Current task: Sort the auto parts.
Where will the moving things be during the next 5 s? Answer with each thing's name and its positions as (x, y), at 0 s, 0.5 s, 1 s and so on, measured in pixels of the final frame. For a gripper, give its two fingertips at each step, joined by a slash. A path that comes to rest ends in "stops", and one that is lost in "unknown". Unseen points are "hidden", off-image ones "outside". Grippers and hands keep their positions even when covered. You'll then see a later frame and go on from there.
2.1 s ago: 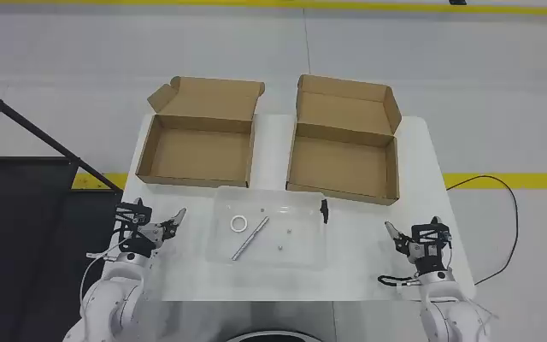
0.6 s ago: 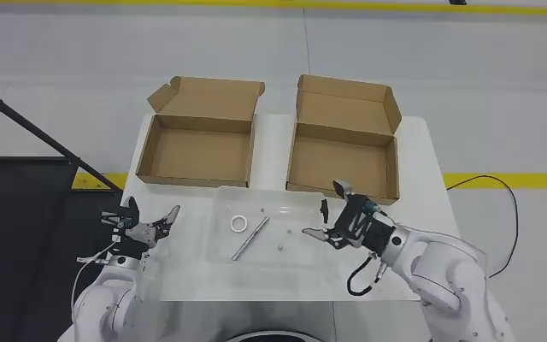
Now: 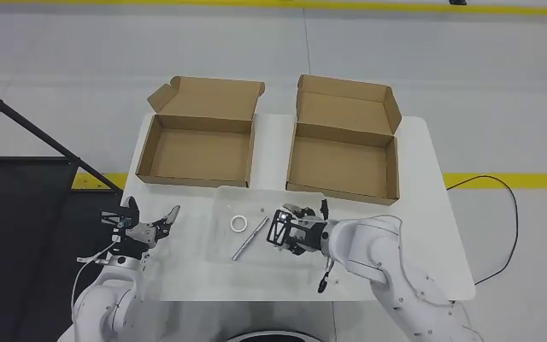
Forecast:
robot's right gripper: (275, 248)/(290, 202) (285, 235)/(293, 217) (284, 223)/(284, 222) (301, 174)/(302, 174) (330, 150)/(331, 149) (328, 157)/(328, 157) (330, 164)/(339, 158) (307, 157)/(340, 130) (283, 203)/(307, 151) (277, 210)/(299, 156) (267, 249)/(276, 194)

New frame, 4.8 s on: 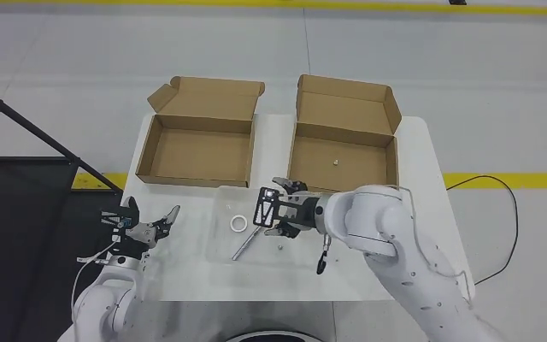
small silver screw: (280, 248) (280, 248) (280, 248) hidden hidden hidden hidden hidden hidden hidden (349, 173)
robot's left gripper: (127, 199)/(181, 208) (127, 199)/(181, 208) (127, 199)/(181, 208) (127, 199)/(181, 208) (127, 199)/(181, 208) (127, 199)/(181, 208) (127, 199)/(181, 208) (127, 199)/(181, 208) (135, 179)/(192, 199) (203, 175)/(239, 226) (212, 179)/(247, 231)
robot's right gripper: (266, 236)/(279, 177) (270, 249)/(275, 216) (275, 255)/(279, 232) (277, 245)/(277, 244) (285, 192)/(285, 192) (338, 167)/(339, 166) (346, 174)/(346, 173) (332, 176)/(360, 154) (329, 177)/(367, 138) (343, 199)/(384, 153) (348, 203)/(388, 157)

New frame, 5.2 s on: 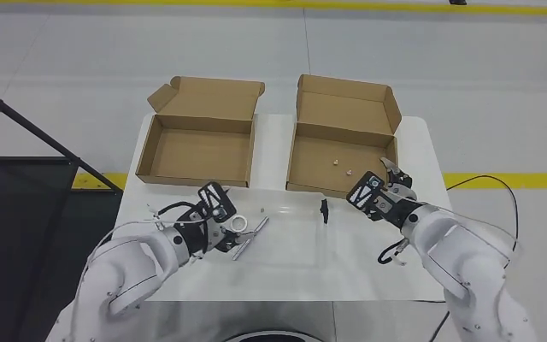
robot's left gripper: (222, 187)/(256, 238) (240, 194)/(264, 248) (242, 193)/(269, 245) (241, 208)/(267, 245) (247, 220)/(266, 243) (247, 223)/(264, 242) (249, 227)/(264, 243) (256, 234)/(257, 236) (260, 213)/(260, 213) (249, 214)/(273, 238) (253, 217)/(274, 238)

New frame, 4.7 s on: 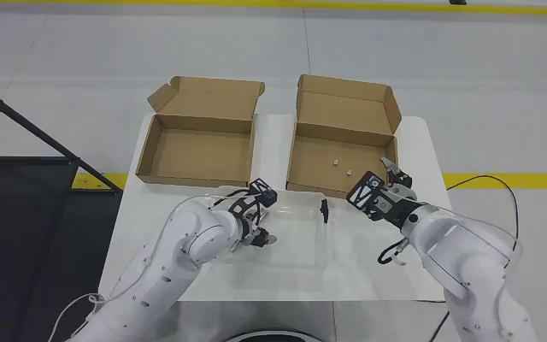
silver metal rod: (250, 232) (249, 231) (248, 230) (255, 235) (259, 239) (255, 224) (251, 210) (241, 186) (218, 156) (195, 141) (197, 148)
robot's left gripper: (250, 214)/(277, 242) (252, 216)/(274, 236) (249, 216)/(271, 237) (250, 219)/(272, 239) (257, 229)/(266, 238) (262, 226)/(263, 227) (254, 200)/(255, 201) (255, 188)/(256, 188) (220, 151)/(221, 151) (189, 134)/(189, 133) (193, 144)/(194, 144)

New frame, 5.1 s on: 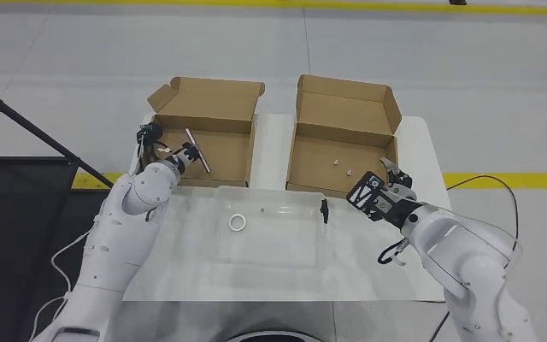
silver metal rod: (198, 150) (202, 151) (206, 152) (210, 152) (210, 152) hidden hidden hidden (210, 152) hidden hidden
robot's left gripper: (195, 145)/(196, 145) (188, 148)/(209, 136) (217, 143)/(240, 146) (225, 154)/(262, 186) (224, 154)/(262, 186) (223, 147)/(260, 191) (232, 139)/(257, 202) (232, 137)/(257, 201) (235, 134)/(255, 202) (235, 134)/(249, 203) (237, 136)/(251, 205)

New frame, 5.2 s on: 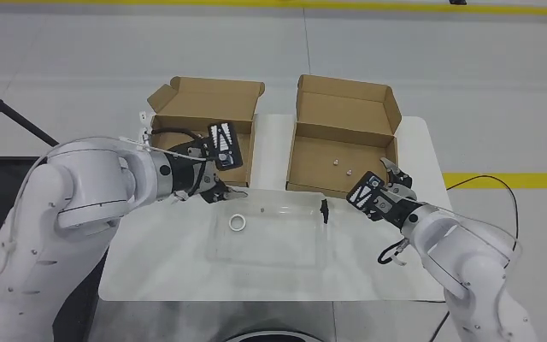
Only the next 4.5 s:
robot's left gripper: (230, 132)/(246, 200) (236, 174)/(242, 223) (234, 199)/(234, 238) (238, 197)/(241, 229) (240, 199)/(240, 225) (240, 201)/(239, 229) (239, 204)/(237, 230) (245, 207)/(244, 233) (242, 209)/(243, 231) (248, 223)/(248, 223)

